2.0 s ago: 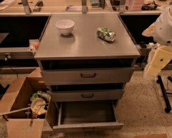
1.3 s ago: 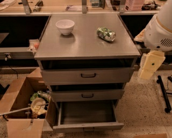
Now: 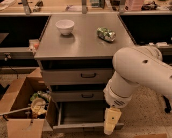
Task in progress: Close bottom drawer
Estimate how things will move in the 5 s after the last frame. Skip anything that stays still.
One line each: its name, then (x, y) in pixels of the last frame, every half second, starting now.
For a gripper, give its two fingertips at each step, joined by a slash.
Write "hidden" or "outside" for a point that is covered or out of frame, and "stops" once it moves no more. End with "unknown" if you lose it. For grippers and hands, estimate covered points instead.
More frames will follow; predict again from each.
robot gripper with yellow fingers: (108, 133)/(104, 91) (107, 135)/(104, 95) (104, 137)/(103, 105) (101, 137)/(101, 114) (99, 137)/(99, 118) (96, 137)/(95, 123) (90, 137)/(87, 128) (83, 137)/(82, 137) (80, 137)/(79, 137) (78, 137)/(76, 136) (77, 137)/(76, 135)

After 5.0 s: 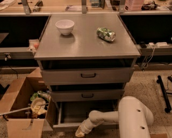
grey drawer with black handle: (88, 115) (88, 115) (88, 115) (88, 113) (88, 113) (87, 113) (88, 112) (88, 111) (88, 111) (88, 110) (87, 109)
robot gripper with yellow fingers: (77, 137)/(76, 135) (77, 137)/(76, 134) (76, 137)/(76, 133) (80, 137)/(77, 126) (78, 137)/(76, 126) (75, 134)/(75, 127) (76, 130)/(75, 128) (77, 129)/(75, 128) (76, 129)/(75, 128) (77, 132)/(76, 124) (77, 135)/(76, 121)

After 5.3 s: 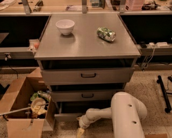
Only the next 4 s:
robot gripper with yellow fingers: (78, 137)/(77, 119) (76, 132)/(76, 121) (75, 127)/(75, 123) (75, 124)/(74, 123) (75, 123)/(74, 122) (76, 122)/(75, 120) (76, 121)/(75, 119) stops

